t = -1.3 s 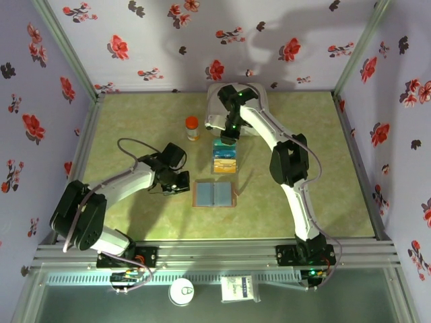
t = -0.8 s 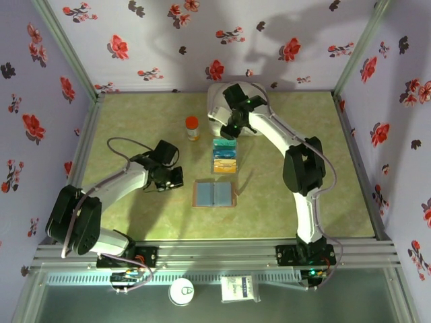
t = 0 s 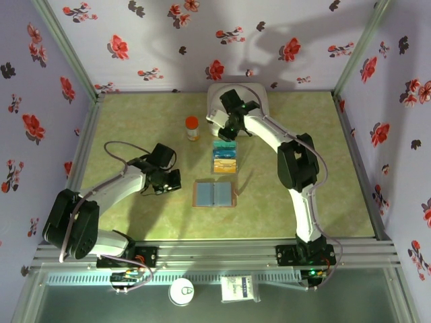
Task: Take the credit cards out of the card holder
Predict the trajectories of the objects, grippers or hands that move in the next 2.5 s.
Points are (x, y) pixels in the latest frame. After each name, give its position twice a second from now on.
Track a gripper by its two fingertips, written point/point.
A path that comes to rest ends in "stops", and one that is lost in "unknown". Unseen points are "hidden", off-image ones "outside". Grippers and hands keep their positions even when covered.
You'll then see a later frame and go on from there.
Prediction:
robot's left gripper: (178, 187)/(178, 187) (171, 183)/(174, 182) (134, 173)/(157, 165) (106, 164)/(130, 157) (111, 156)/(134, 150) (116, 151)/(140, 148)
robot's right gripper: (224, 137)/(226, 131) (227, 137)/(230, 131) (255, 142)/(272, 131) (281, 156)/(304, 153) (288, 145)/(311, 147) (289, 147)/(312, 151)

